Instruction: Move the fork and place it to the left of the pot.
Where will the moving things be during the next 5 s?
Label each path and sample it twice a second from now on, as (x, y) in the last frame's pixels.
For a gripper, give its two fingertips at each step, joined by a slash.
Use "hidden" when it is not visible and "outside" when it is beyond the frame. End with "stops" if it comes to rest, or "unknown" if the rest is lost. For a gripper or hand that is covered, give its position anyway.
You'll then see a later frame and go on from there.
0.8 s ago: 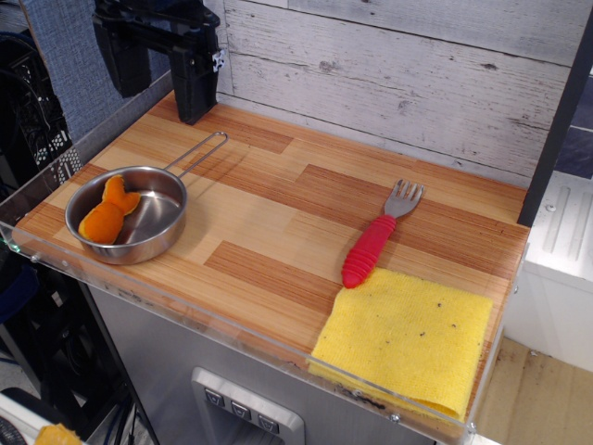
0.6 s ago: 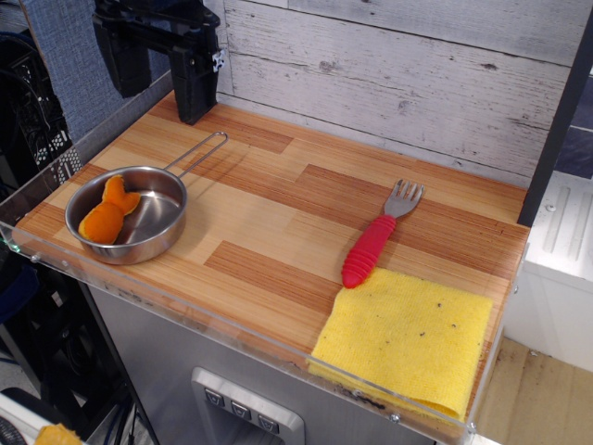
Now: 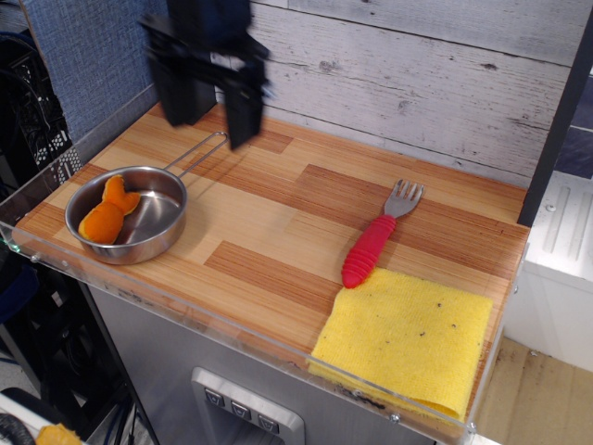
fork with red handle: (381, 235) (381, 235) (381, 235) (381, 235) (392, 238) (387, 237) (319, 195) (238, 144) (174, 115) (128, 104) (111, 123)
black robot gripper: (181, 123)/(241, 146) (281, 162)/(350, 187) (313, 194)/(381, 216) (344, 225)/(413, 246) (364, 245)/(411, 263) (359, 251)/(392, 269) (289, 208)/(319, 225) (206, 155)/(235, 171) (144, 123)/(171, 138) (100, 111)/(127, 125) (83, 129)/(108, 143)

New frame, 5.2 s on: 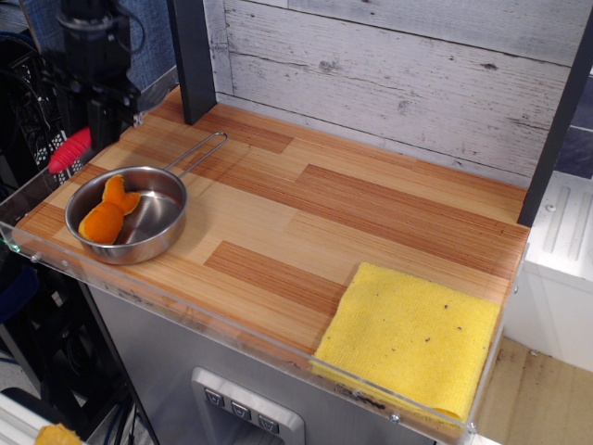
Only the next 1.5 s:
fork with red handle: (106, 133) (111, 160) (112, 165) (112, 165)
orange plush fish: (108, 212) (108, 212) (111, 221) (114, 227)
black robot gripper: (78, 139)/(103, 152) (80, 154)/(108, 167) (74, 133)/(119, 151) (84, 89)/(145, 108)

